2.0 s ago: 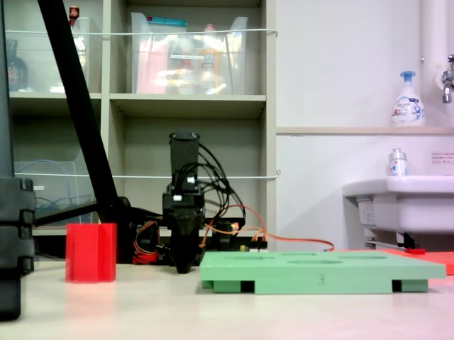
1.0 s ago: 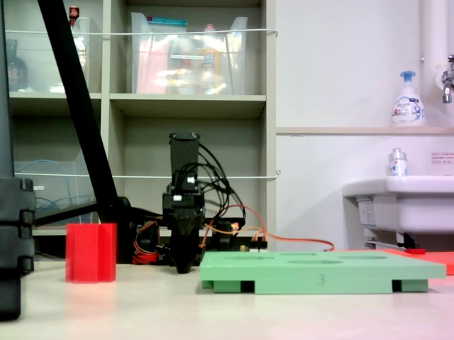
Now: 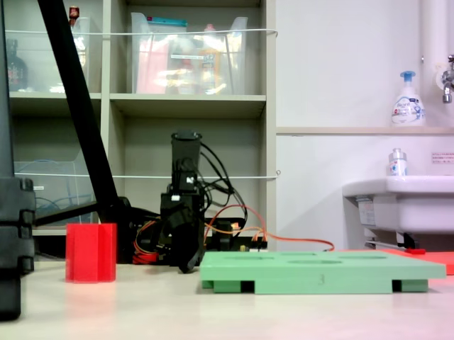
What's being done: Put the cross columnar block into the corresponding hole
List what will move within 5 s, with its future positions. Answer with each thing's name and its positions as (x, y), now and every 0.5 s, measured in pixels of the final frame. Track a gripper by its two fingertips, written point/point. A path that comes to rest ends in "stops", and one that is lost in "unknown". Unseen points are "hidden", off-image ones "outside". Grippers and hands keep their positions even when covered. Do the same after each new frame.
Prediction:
red cross-shaped block: (91, 253) (91, 253) (91, 253) (91, 253) (91, 253) (91, 253) (91, 253) (93, 251) (132, 238) (194, 218) (234, 211)
black robot gripper: (184, 272)/(190, 271) (146, 226)/(185, 238) (127, 186)/(188, 205) (110, 185)/(181, 206) (81, 195)/(157, 218) (48, 215)/(137, 241) (44, 234)/(127, 258) (60, 239)/(125, 252) (104, 226)/(163, 233) (168, 205)/(224, 213) (210, 198)/(264, 206)

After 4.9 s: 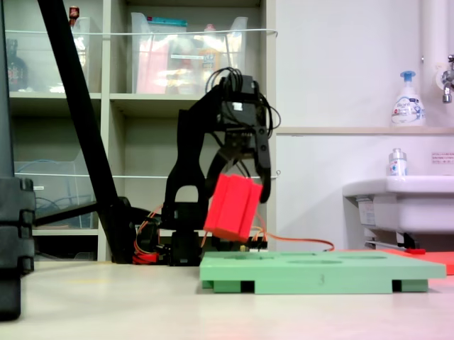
red cross-shaped block: (233, 208) (237, 221) (240, 220) (245, 223) (249, 228) (254, 234) (255, 238) (253, 243) (251, 248) (248, 253) (248, 253)
black robot gripper: (209, 195)/(263, 203) (213, 209)/(268, 216) (216, 208)/(271, 214) (220, 211)/(276, 217) (223, 216)/(280, 222) (229, 222)/(285, 229) (230, 225)/(287, 234) (211, 178)/(255, 184) (187, 117)/(216, 121) (163, 57)/(177, 58) (177, 191)/(184, 192)

